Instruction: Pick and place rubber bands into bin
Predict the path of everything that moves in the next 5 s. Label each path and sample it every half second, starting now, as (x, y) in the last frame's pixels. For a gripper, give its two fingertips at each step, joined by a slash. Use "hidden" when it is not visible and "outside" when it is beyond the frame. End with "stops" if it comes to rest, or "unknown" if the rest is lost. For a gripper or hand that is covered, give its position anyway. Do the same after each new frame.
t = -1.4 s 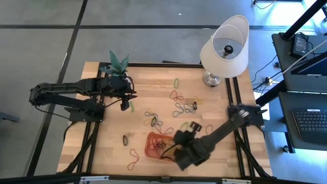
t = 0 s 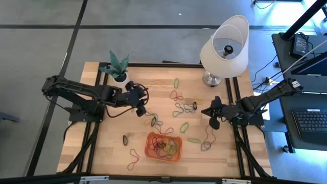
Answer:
green rubber band: (132, 107) hidden hidden hidden hidden (159, 118) hidden (166, 147) hidden hidden hidden
robot's left gripper: (147, 95)/(148, 98) (127, 96)/(130, 97) (125, 106)/(129, 106) (131, 107)/(134, 108) (135, 110)/(135, 110) (148, 111)/(148, 111) (158, 129)/(158, 129) (158, 131)/(158, 132) (156, 143)/(156, 143) (160, 151)/(160, 151) (156, 161)/(156, 161)

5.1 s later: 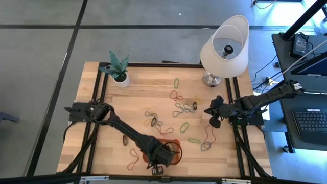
robot's left gripper: (157, 162)/(157, 162) (164, 158)/(164, 158) (164, 150)/(165, 152) (159, 142)/(160, 146) (154, 118)/(154, 121) (143, 102)/(143, 105) (135, 106)/(136, 108) stops
robot's right gripper: (204, 112)/(204, 112) (204, 112)/(204, 112) (204, 112)/(204, 112) (203, 112)/(203, 112) (193, 111)/(193, 111) (176, 116)/(176, 116) (171, 127)/(170, 123) (172, 130)/(170, 125) (172, 129)/(172, 129) (172, 124)/(172, 124) (166, 131)/(166, 131)

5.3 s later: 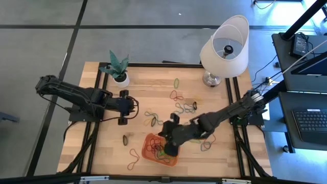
red rubber band: (160, 141) hidden hidden hidden hidden hidden hidden (155, 154) stops
robot's left gripper: (135, 108)/(135, 111) (133, 111)/(132, 114) (132, 114)/(131, 117) (132, 114)/(131, 117) (132, 114)/(131, 117) (132, 114)/(131, 117) (132, 114)/(131, 117) (132, 114)/(132, 117) (135, 114)/(135, 117) (140, 106)/(140, 108) (142, 109)/(142, 111)
robot's right gripper: (159, 136)/(159, 136) (158, 149)/(158, 149) (165, 154)/(165, 154) (167, 153)/(167, 153) (171, 155)/(171, 155) (168, 151)/(168, 151) (166, 150)/(167, 149) (165, 152)/(169, 148) (176, 141)/(178, 139) (196, 135)/(196, 135) (203, 131)/(203, 131)

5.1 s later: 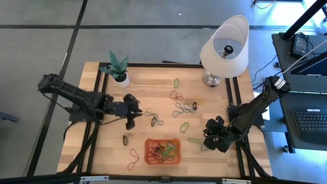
robot's left gripper: (143, 112)/(143, 115) (141, 139)/(141, 139) (135, 147)/(135, 147) (132, 142)/(132, 142) (124, 136)/(128, 139) (118, 138)/(123, 139) (119, 138)/(123, 139) (122, 140)/(122, 141) (146, 138)/(146, 138) (156, 144)/(156, 145) (158, 144)/(158, 149)

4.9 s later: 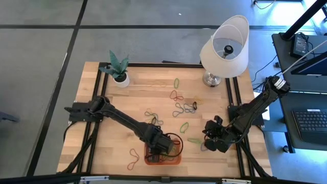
robot's left gripper: (158, 145)/(157, 149) (157, 134)/(158, 136) (154, 124)/(154, 124) (139, 115)/(139, 115) (131, 109)/(131, 109) (131, 108)/(131, 108) (131, 108)/(131, 108) (131, 109)/(131, 109) (132, 112)/(132, 112) (136, 117)/(136, 117) (135, 119)/(135, 119)
robot's right gripper: (203, 133)/(203, 132) (202, 133)/(203, 132) (201, 134)/(201, 134) (190, 121)/(190, 121) (178, 100)/(178, 99) (185, 106)/(187, 105) (187, 111)/(191, 108) (188, 114)/(190, 113) (191, 112)/(191, 112) (184, 129)/(184, 129) (164, 146)/(164, 146)

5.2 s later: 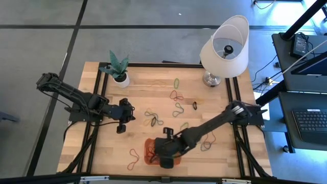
yellow rubber band: (157, 83) (157, 83) (157, 83) (157, 83) (157, 83) (157, 83) (157, 83) (157, 83) (157, 83) (154, 85) (154, 98)
robot's left gripper: (135, 119)/(135, 119) (135, 119)/(135, 119) (135, 119)/(135, 119) (138, 113)/(138, 113) (151, 86)/(151, 86) (147, 78)/(148, 82) (148, 77)/(149, 83) (146, 82)/(147, 86) (146, 84)/(147, 85) (144, 82)/(144, 82) (148, 98)/(148, 98)
robot's right gripper: (159, 149)/(159, 149) (155, 151)/(156, 147) (162, 142)/(163, 137) (179, 131)/(179, 131) (191, 128)/(192, 127) (189, 127)/(189, 127) (188, 124)/(188, 124) (187, 123)/(187, 123) (187, 123)/(187, 123) (187, 123)/(187, 123) (188, 128)/(188, 127)

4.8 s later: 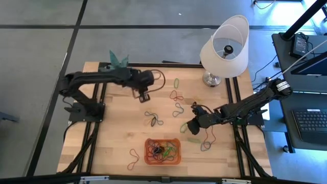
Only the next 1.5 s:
yellow rubber band: (152, 88) (157, 112) (162, 136) (165, 150)
robot's left gripper: (146, 88)/(146, 88) (154, 113)/(154, 113) (165, 144)/(165, 144) (164, 149)/(164, 149)
robot's right gripper: (187, 124)/(187, 123) (192, 132)/(192, 132) (195, 138)/(195, 137) (197, 140)/(197, 140)

